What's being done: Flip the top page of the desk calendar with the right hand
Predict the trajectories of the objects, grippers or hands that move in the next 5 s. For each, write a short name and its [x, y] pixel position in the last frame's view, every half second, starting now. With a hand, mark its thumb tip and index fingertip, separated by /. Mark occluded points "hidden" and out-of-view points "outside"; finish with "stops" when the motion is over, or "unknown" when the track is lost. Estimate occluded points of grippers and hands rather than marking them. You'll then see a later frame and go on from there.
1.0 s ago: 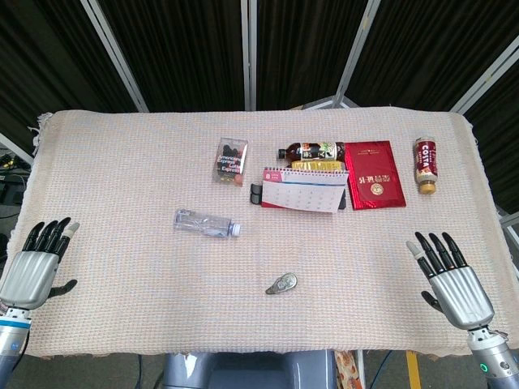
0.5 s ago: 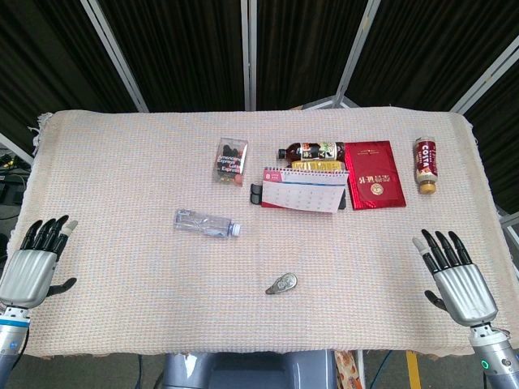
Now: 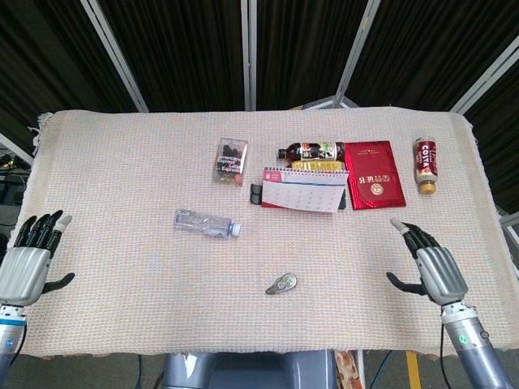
spiral-bound desk calendar: [304, 190] [304, 190] [304, 190] [304, 189] [304, 189] [299, 187] [289, 185] [292, 185] stops
left robot hand: [73, 275]/[70, 217] [70, 271]/[61, 212] [67, 267]/[57, 209] [70, 268]/[60, 210] [71, 268]/[61, 210] [73, 269]/[64, 211] [73, 269]/[64, 210] [74, 270]/[65, 211] stops
right robot hand: [388, 274]/[392, 220] [353, 265]/[352, 217] [327, 258]/[331, 215] [325, 250]/[331, 210] [320, 245]/[325, 206] [306, 240]/[311, 201] [289, 234]/[290, 193] [293, 209]/[289, 171] [325, 173]/[321, 143] [328, 186]/[334, 147] [322, 193]/[329, 153]

